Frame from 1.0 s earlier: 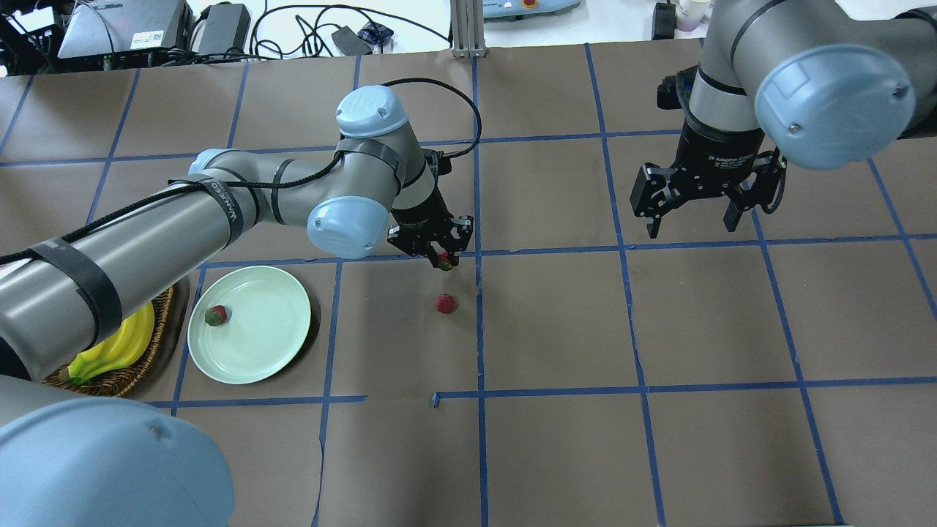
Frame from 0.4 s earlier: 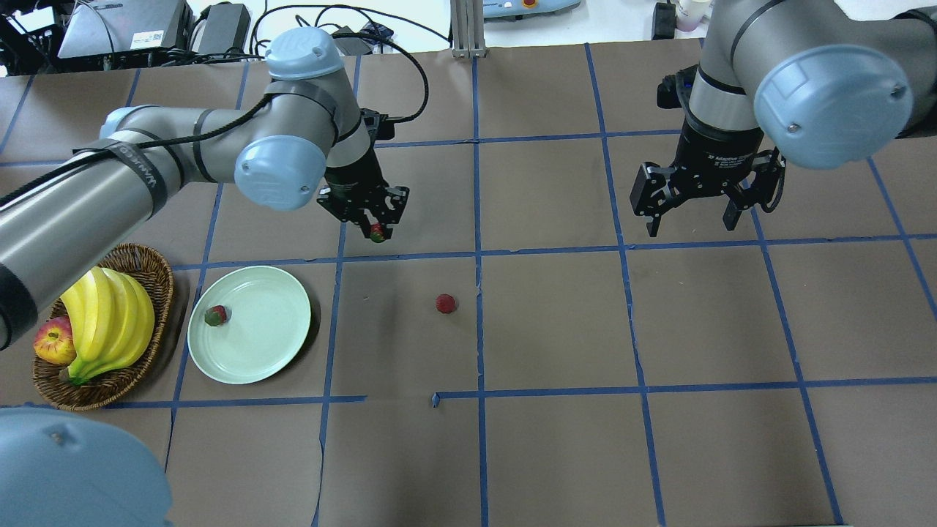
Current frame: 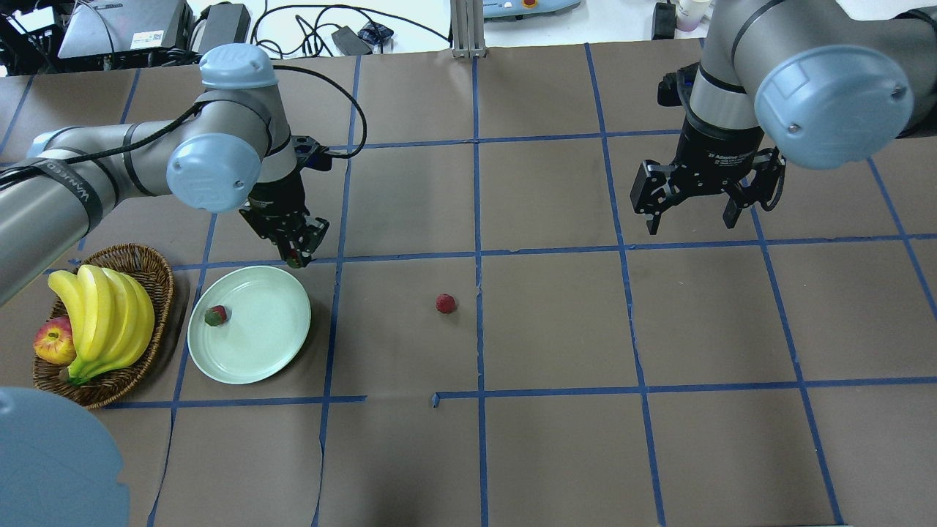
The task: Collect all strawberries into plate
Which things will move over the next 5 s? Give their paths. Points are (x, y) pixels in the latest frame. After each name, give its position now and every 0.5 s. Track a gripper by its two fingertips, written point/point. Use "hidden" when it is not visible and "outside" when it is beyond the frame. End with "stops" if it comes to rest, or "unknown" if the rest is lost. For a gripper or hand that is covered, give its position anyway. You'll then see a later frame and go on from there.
red strawberry: (296, 256) (251, 290) (234, 340) (237, 354) stops
red strawberry: (445, 303) (445, 303) (445, 303) (445, 303) (445, 303) (445, 303) (445, 303) (444, 304) (420, 286) (341, 269) (265, 282)
robot's left gripper: (290, 257)/(306, 262) (243, 291)/(258, 298) (232, 283)/(265, 300) (282, 247)/(331, 260) (377, 254)/(430, 254) (414, 285)/(465, 283) (422, 296)/(467, 295) (437, 302)/(455, 302) (422, 289)/(439, 290) (334, 264)/(350, 268) (261, 277)/(275, 283)

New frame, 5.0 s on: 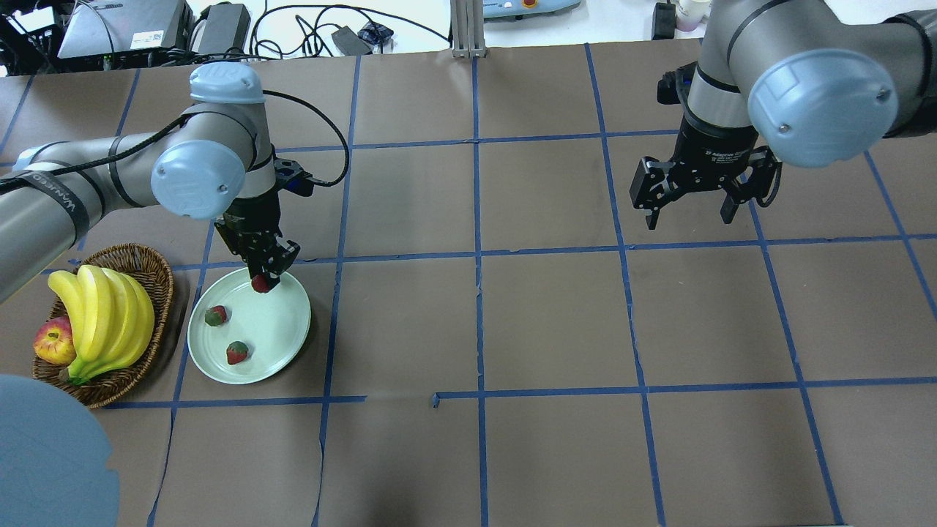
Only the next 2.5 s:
robot's left gripper: (259, 277)/(274, 284) (242, 279)/(274, 294) (241, 238)/(291, 254) (252, 188)/(316, 191) (240, 187)/(314, 191) (224, 210)/(303, 215)
robot's right gripper: (653, 224)/(722, 219) (653, 223)/(722, 217) (656, 220)/(727, 215) (669, 209)/(748, 205) (658, 207)/(737, 201) (652, 194)/(729, 189)

